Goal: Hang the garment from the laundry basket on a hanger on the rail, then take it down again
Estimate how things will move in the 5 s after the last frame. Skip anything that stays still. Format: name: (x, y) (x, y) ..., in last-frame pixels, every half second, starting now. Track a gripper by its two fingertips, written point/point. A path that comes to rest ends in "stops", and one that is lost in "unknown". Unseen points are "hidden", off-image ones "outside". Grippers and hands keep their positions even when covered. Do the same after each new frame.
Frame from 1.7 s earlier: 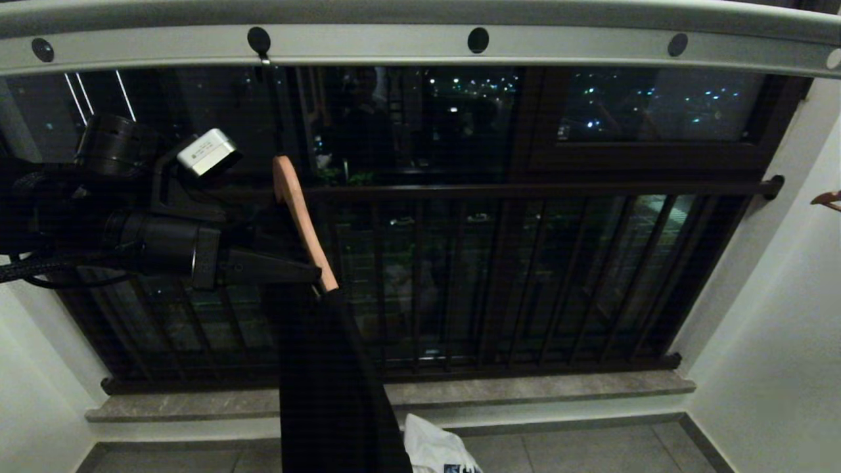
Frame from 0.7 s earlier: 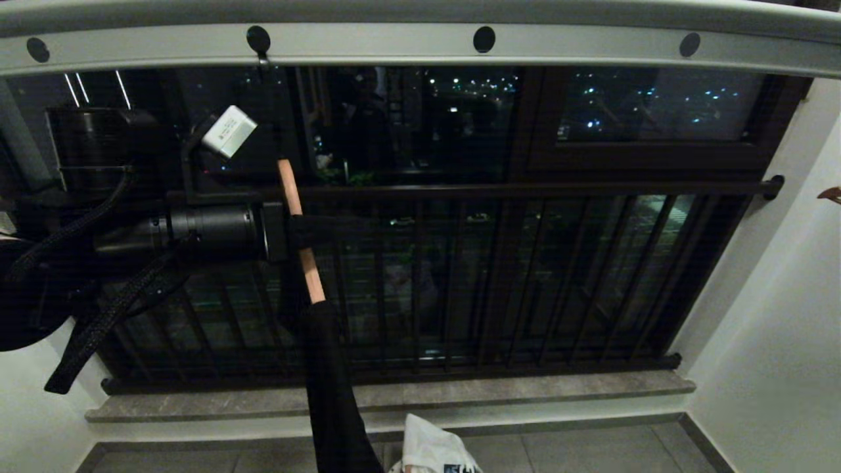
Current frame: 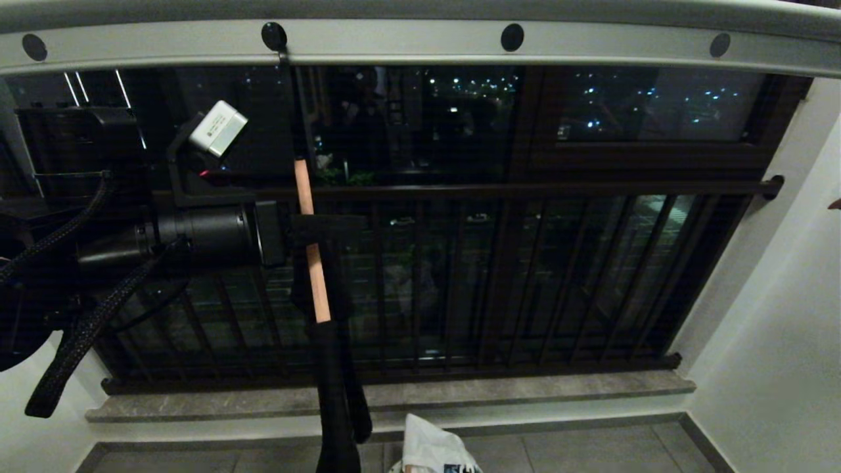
wooden hanger: (307, 227) (309, 219) (310, 210) (299, 192) (285, 209) (270, 229) (260, 254) (257, 268) stops
black printed T-shirt: (332, 361) (332, 363) (331, 365) (325, 360) (312, 361) (299, 361) (291, 373) (289, 379) stops
robot's left gripper: (336, 229)/(355, 228) (339, 227)/(351, 225) (338, 220)/(350, 218) (332, 206)/(342, 201) (319, 211)/(328, 206) (313, 236)/(320, 233) (303, 263)/(310, 263) (302, 274)/(309, 275) stops

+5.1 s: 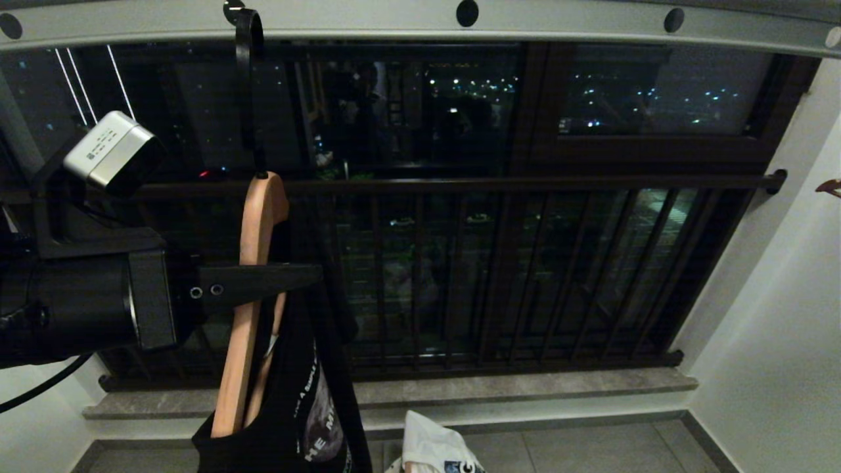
wooden hanger: (254, 273) (249, 260) (250, 237) (255, 223) (256, 210) (248, 180) (242, 146) (236, 128) (225, 91) (230, 64) (262, 30)
black printed T-shirt: (286, 381) (285, 372) (286, 359) (290, 349) (292, 340) (291, 327) (289, 311) (289, 298) (285, 279) (294, 255) (327, 240)
robot's left gripper: (299, 275)/(305, 277) (295, 266)/(301, 267) (299, 241)/(304, 240) (305, 227)/(310, 225) (307, 214)/(312, 211) (304, 183)/(308, 177) (312, 141)/(314, 129) (310, 110)/(311, 92) (301, 42)/(299, 11) outside outside

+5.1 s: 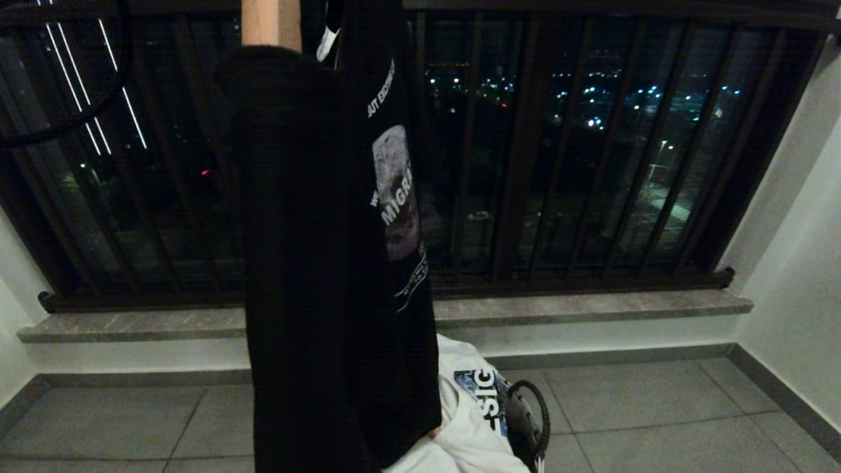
wooden hanger: (272, 20) (335, 79) (366, 141) (380, 204) (394, 267) (413, 312) (430, 338) (449, 359) (467, 375) (485, 389) (504, 402)
black printed T-shirt: (336, 236) (370, 281) (386, 317) (392, 350) (399, 383) (404, 407) (405, 417) (406, 418) (409, 411) (417, 403) (426, 398)
robot's left gripper: outside outside (405, 158)/(418, 156) (414, 229)/(427, 234) (414, 272)/(427, 279) (426, 316)/(439, 325) (439, 340)/(453, 352) (451, 365)/(465, 378) (459, 379)/(472, 393) (485, 389)/(498, 404) (504, 398)/(516, 414)

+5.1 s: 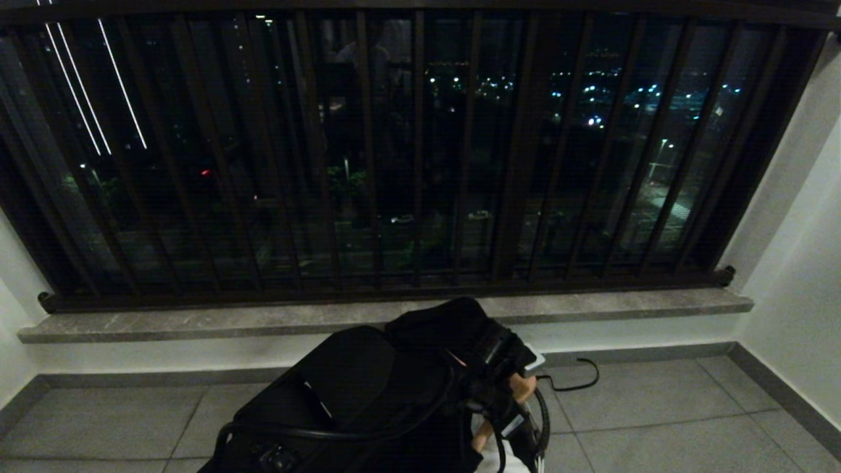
wooden hanger: (509, 406) (500, 439) (497, 453) (500, 445) stops
robot's left gripper: (505, 401)/(518, 417) (502, 400)/(519, 423) (490, 400)/(519, 440) (485, 395)/(514, 434) (475, 414)/(476, 416) (401, 398)/(403, 400) (265, 362)/(267, 363) (93, 364)/(96, 365) outside outside outside

